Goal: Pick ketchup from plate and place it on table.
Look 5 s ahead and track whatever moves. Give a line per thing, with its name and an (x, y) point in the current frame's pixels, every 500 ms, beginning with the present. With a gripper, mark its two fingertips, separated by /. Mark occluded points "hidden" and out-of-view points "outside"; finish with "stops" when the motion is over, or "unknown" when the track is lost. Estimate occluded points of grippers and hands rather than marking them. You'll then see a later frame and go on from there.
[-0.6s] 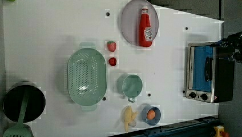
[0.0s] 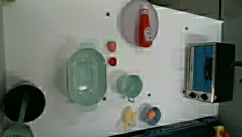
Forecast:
red ketchup bottle: (146, 29) (146, 29) (146, 29) (146, 29) (146, 28) (147, 25) (148, 22) (152, 24) (179, 22) (218, 30) (197, 63)
black robot gripper: (231, 64)/(240, 81) (197, 55)/(208, 69) (165, 46)/(177, 57) (148, 44)/(160, 50) (144, 37)/(155, 39) (142, 33)/(151, 35) (139, 28)/(148, 30) (144, 31)/(152, 32) (169, 29)/(177, 29) (204, 36)/(210, 39) (186, 69)/(194, 69)

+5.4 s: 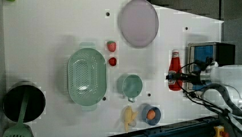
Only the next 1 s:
red ketchup bottle: (175, 72) (163, 72) (157, 72)
black robot gripper: (166, 78)/(174, 77) (160, 74)/(170, 77) (170, 68)/(181, 76)

